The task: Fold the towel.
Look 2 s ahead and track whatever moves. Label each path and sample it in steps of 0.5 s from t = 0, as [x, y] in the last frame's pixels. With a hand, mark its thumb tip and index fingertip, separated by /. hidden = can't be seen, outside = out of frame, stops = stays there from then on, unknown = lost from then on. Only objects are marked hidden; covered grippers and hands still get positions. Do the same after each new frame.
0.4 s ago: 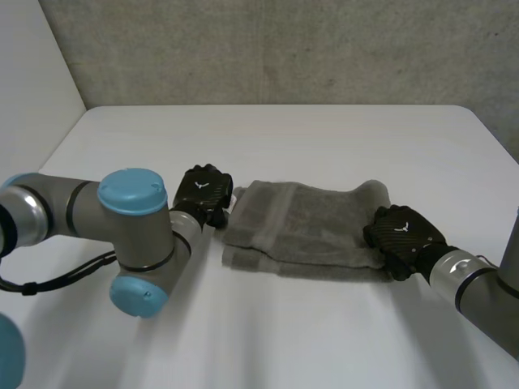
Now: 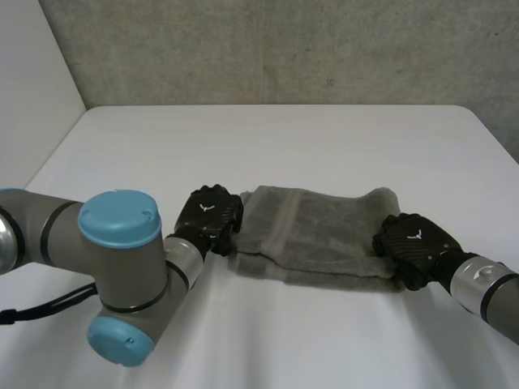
gray towel: [316, 238] [315, 246] [295, 242] stops
left robot hand: [233, 250]/[237, 229] [193, 227]/[198, 199] [188, 198]/[190, 165] [221, 202]/[225, 144] [248, 247]/[255, 184]
right robot hand: [397, 276]/[379, 251] [367, 233]/[341, 208] [246, 293]/[221, 280] [326, 269]/[292, 212] [341, 261]/[316, 191]

